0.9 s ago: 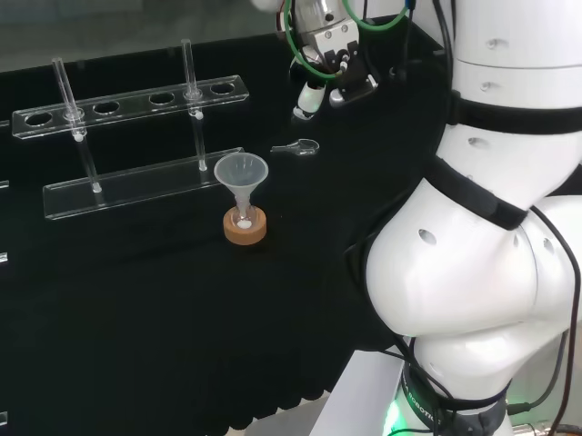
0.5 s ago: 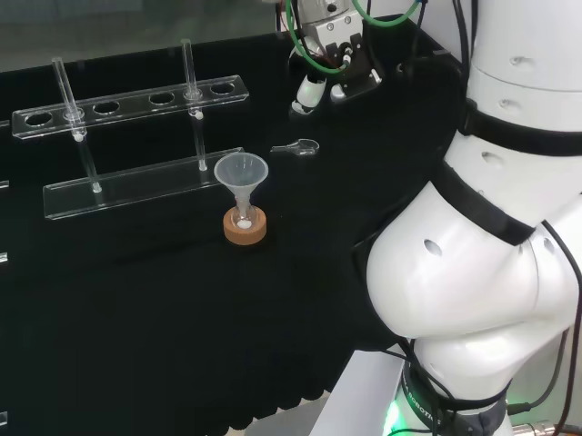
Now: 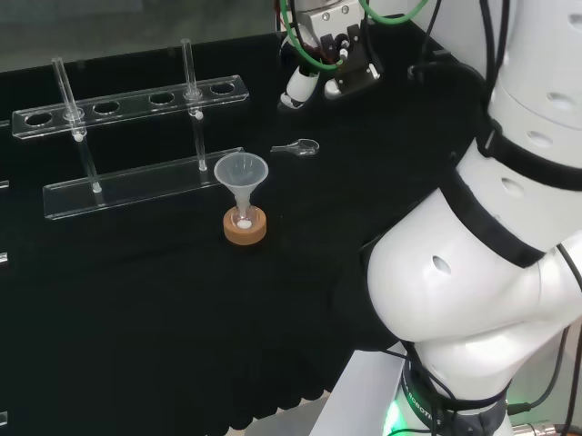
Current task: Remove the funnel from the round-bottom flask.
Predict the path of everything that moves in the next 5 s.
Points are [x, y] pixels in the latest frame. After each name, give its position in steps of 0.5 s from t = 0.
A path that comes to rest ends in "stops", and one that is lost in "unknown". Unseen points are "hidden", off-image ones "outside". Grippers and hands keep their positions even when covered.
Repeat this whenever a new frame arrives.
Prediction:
translucent plastic funnel: [241, 177] [241, 177] [241, 177] [241, 177] [241, 177] [241, 177] [241, 177] [241, 177] [238, 178] [240, 172] [240, 152]
robot's hand: [289, 84] [268, 103] [241, 129] [228, 149] [223, 163] [221, 164] [227, 170] [230, 180] [233, 177] [229, 174] [229, 153]

